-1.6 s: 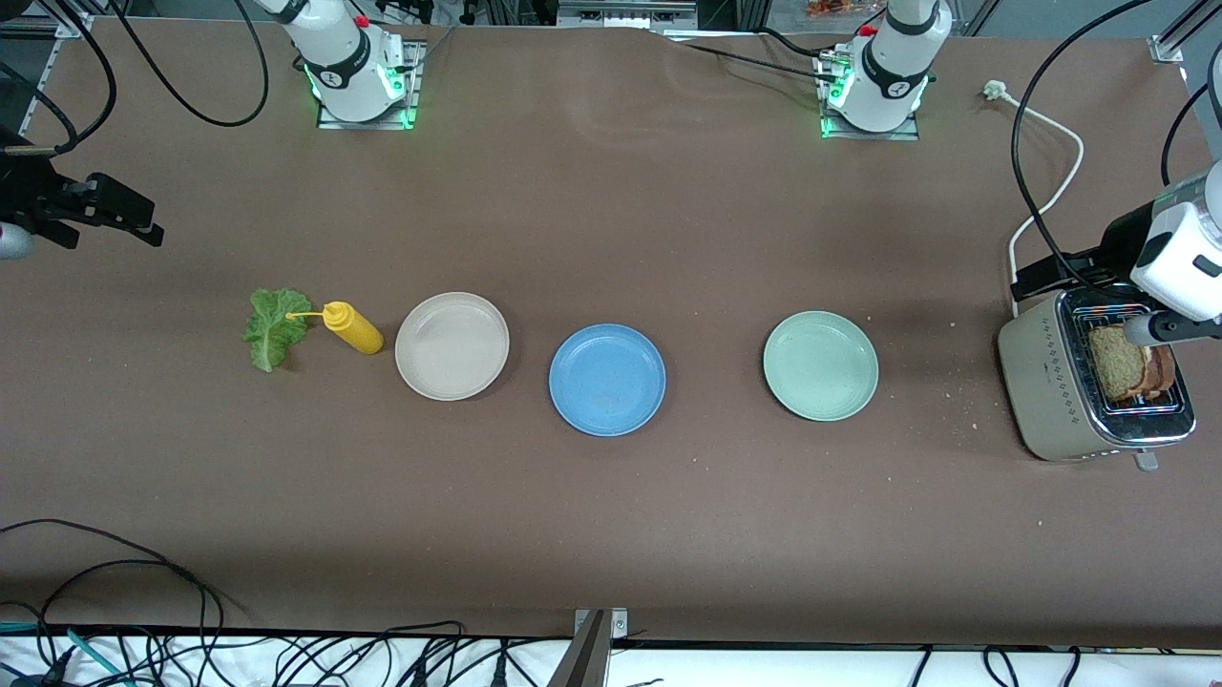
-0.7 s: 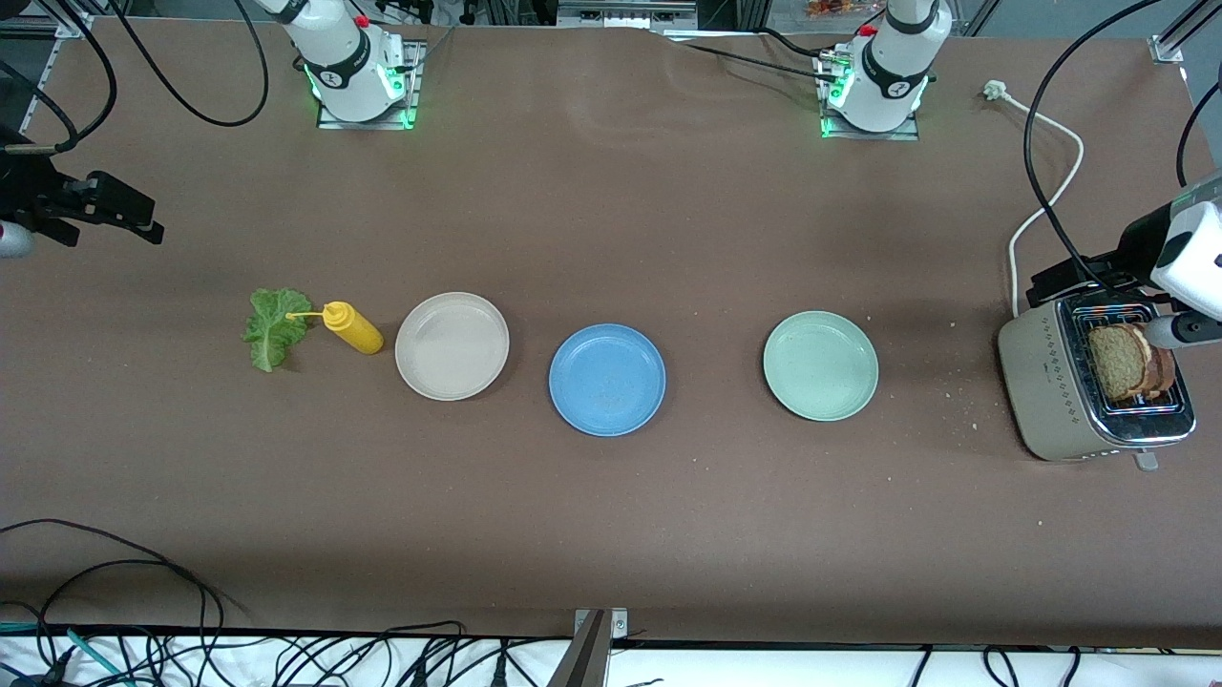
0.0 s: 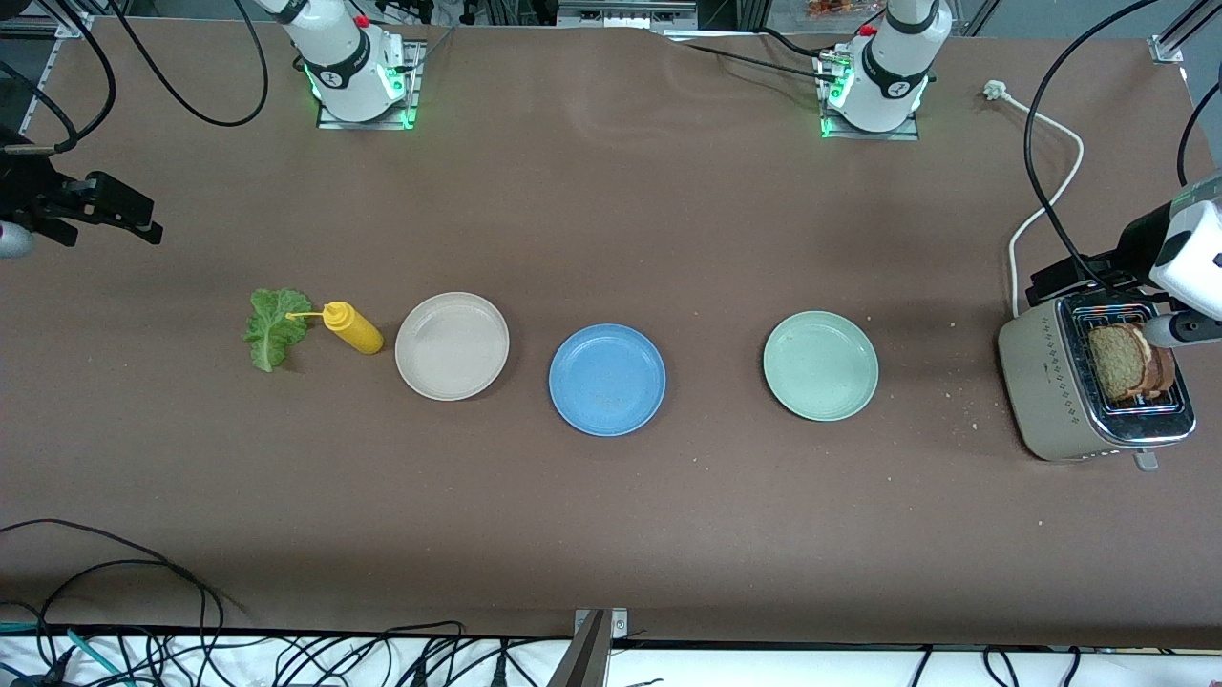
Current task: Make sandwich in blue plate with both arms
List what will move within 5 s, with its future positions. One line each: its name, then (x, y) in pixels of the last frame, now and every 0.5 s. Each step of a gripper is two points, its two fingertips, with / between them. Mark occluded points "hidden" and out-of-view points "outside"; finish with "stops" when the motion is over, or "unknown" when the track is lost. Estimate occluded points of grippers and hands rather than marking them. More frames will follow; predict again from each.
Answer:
robot's right gripper: (76, 238)/(155, 236) (74, 238)/(152, 237) (72, 238)/(150, 237) (72, 238)/(150, 237) (70, 238)/(148, 237) (70, 238)/(148, 237) (70, 238)/(148, 237) (69, 238)/(148, 237) (69, 238)/(147, 237) (67, 237)/(145, 237) (48, 235)/(127, 237)

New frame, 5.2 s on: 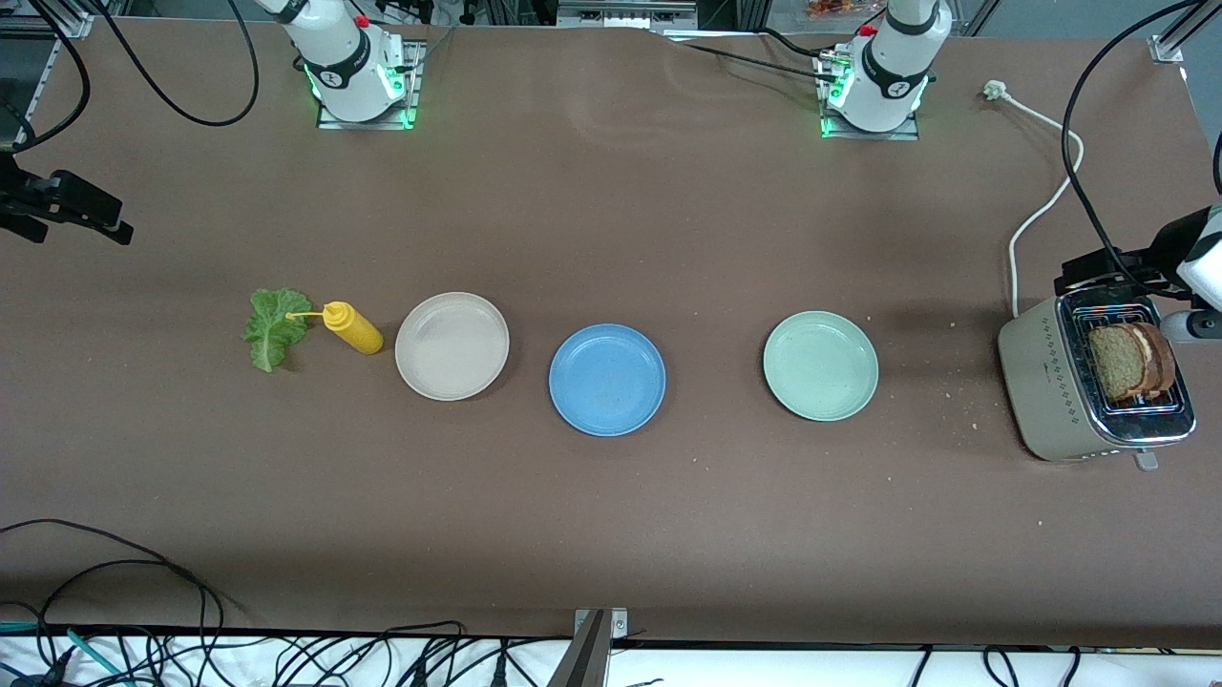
light brown bread slice: (1117, 363) (1117, 363) (1117, 363) (1117, 363) (1117, 363) (1117, 363) (1115, 363) (1116, 364) (1120, 357) (1095, 337) (991, 336)
robot's left gripper: (1059, 287)/(1130, 288) (1094, 293)/(1163, 294) (1105, 321)/(1169, 322) (1106, 338)/(1162, 338) (1106, 339)/(1153, 339) (1107, 339)/(1152, 339) (1108, 340)/(1139, 340) (1120, 341)/(1126, 341) (1138, 336)/(1143, 336) (1134, 296)/(1140, 296) (1030, 292)/(1035, 292)

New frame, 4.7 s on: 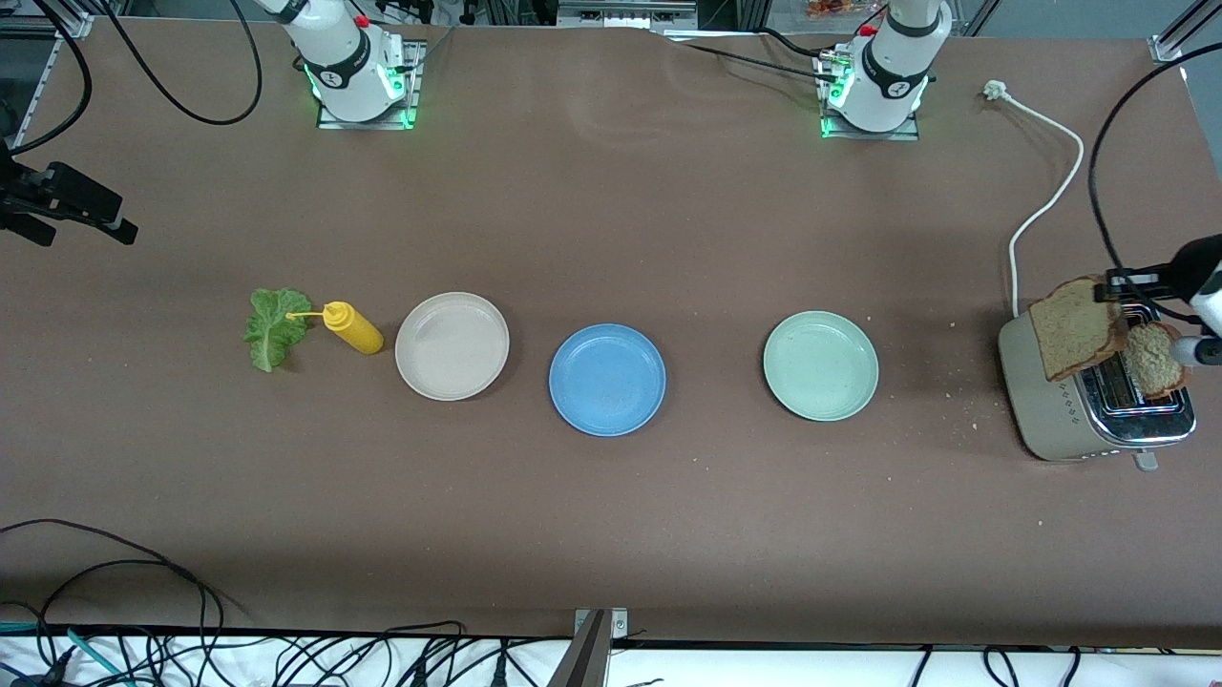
light brown bread slice: (1075, 328) (932, 342) (789, 355) (667, 369) (589, 375) (581, 380) (585, 382) (586, 382) (589, 382) (597, 383) (604, 383)
robot's left gripper: (1100, 292)/(1106, 292) (974, 293)/(979, 292) (795, 317)/(799, 316) (651, 335)/(655, 333) (581, 339)/(585, 338) (580, 348)/(584, 347) (582, 349)/(586, 348) (583, 350)/(587, 349) (593, 347)/(599, 345) (599, 352)/(630, 341) (612, 358)/(658, 341)

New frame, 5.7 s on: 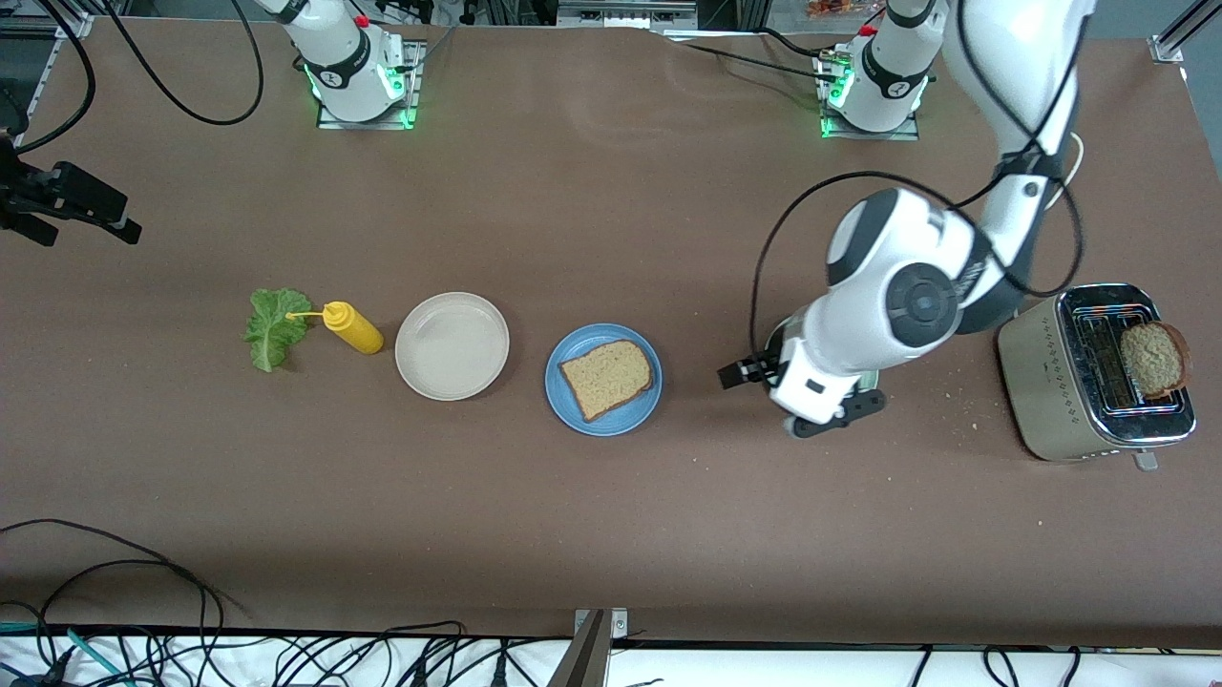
robot's left gripper: (729, 376)/(783, 358) (844, 374)/(904, 356) (927, 364)/(991, 349) (978, 353)/(1045, 342) (1051, 347)/(1120, 342) (1081, 342)/(1151, 340) (1091, 341)/(1162, 339) (1096, 340)/(1169, 338) stops
robot's right gripper: (56, 238)/(133, 236) (60, 239)/(138, 237) (80, 247)/(156, 243) (100, 255)/(176, 250) (93, 263)/(169, 262) (116, 305)/(181, 311) (184, 324)/(239, 331) (218, 339)/(269, 344) (240, 335)/(281, 339) (258, 340)/(264, 340) (238, 342)/(243, 343)

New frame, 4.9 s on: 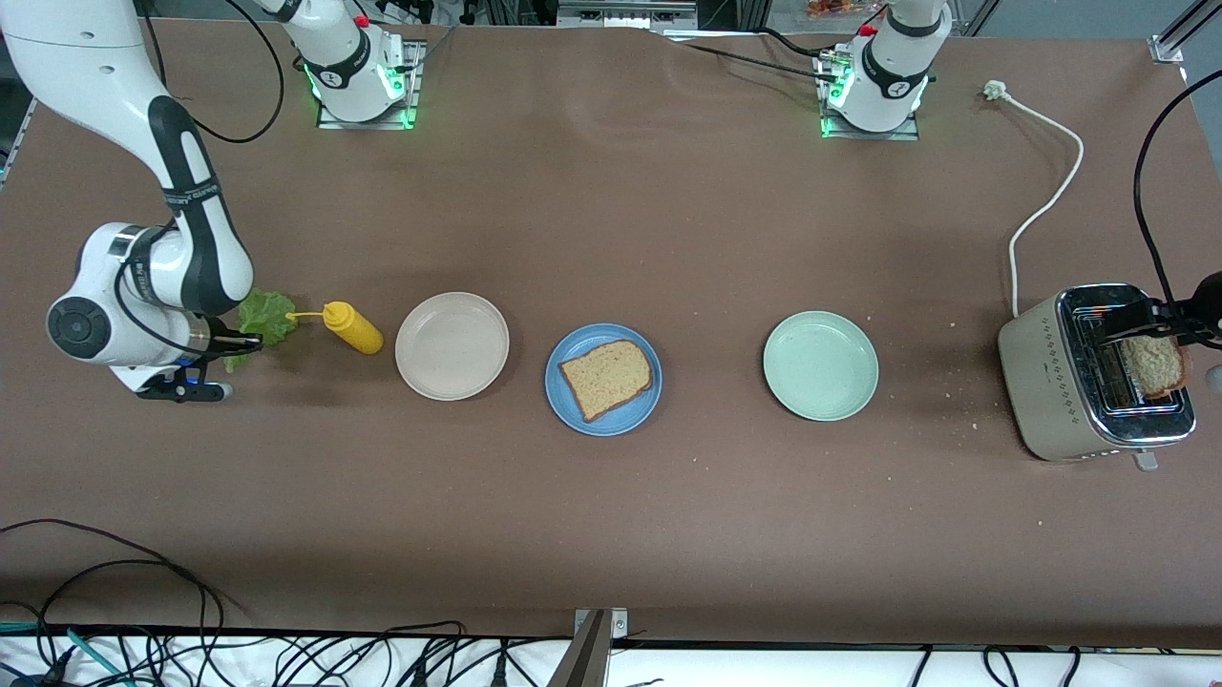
green lettuce leaf: (263, 322) (231, 316) (193, 278) (267, 276) (349, 277) (438, 285) (557, 337) (609, 362) (601, 372) (600, 380) (599, 387)
robot's right gripper: (244, 343)/(249, 343) (214, 340)/(217, 340) (177, 305)/(181, 305) (183, 267)/(187, 267) (283, 275)/(288, 276) (402, 310)/(406, 312) (536, 355)/(539, 358) (582, 373)/(584, 376) (572, 380)/(582, 390) (568, 375)/(603, 408) (528, 400)/(569, 432)

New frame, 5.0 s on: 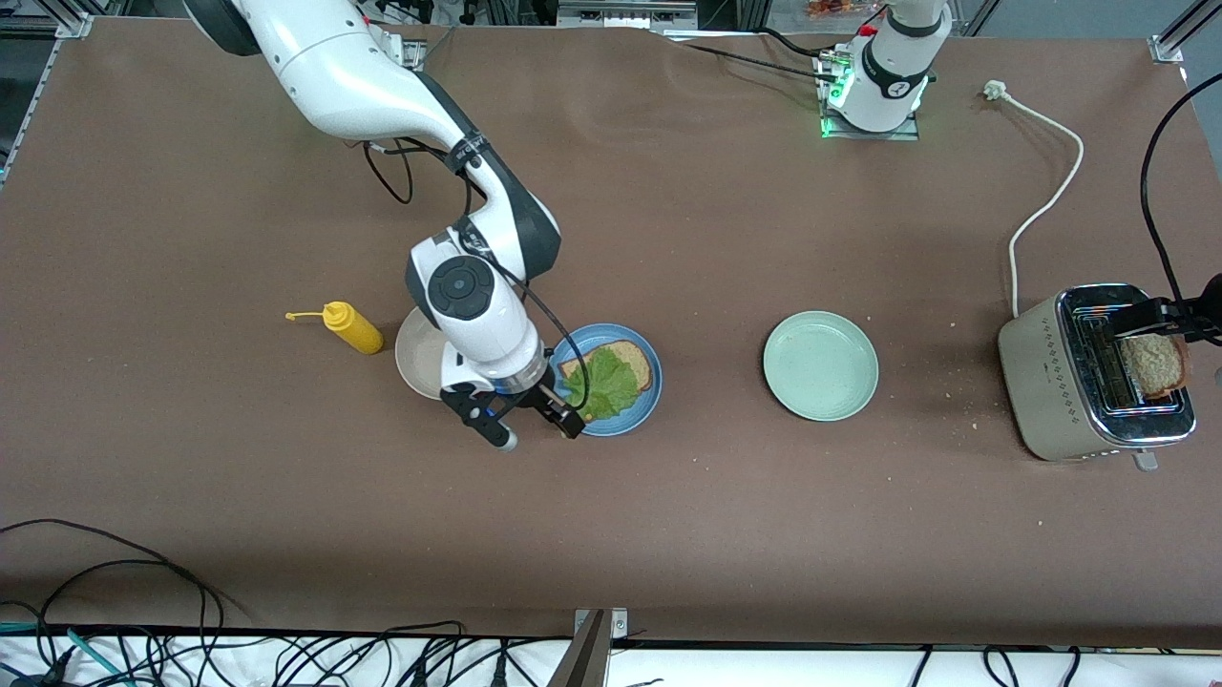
robot's left gripper: (1108, 333)/(1182, 333) (1115, 333)/(1190, 332) (1115, 333)/(1190, 332) (1116, 332)/(1191, 332) (1124, 332)/(1198, 330) (1126, 331)/(1200, 329) (1203, 318)/outside (1210, 330)/outside (1177, 340)/outside (1155, 358)/(1211, 353) (1149, 361)/(1204, 355)
robot's right gripper: (530, 400)/(570, 432) (452, 392)/(503, 417) (389, 380)/(450, 393) (271, 381)/(340, 377) (193, 338)/(248, 319) (191, 319)/(223, 284) (246, 342)/(257, 295) (297, 368)/(303, 319) (340, 360)/(343, 311) (361, 360)/(363, 311) (372, 346)/(372, 325)

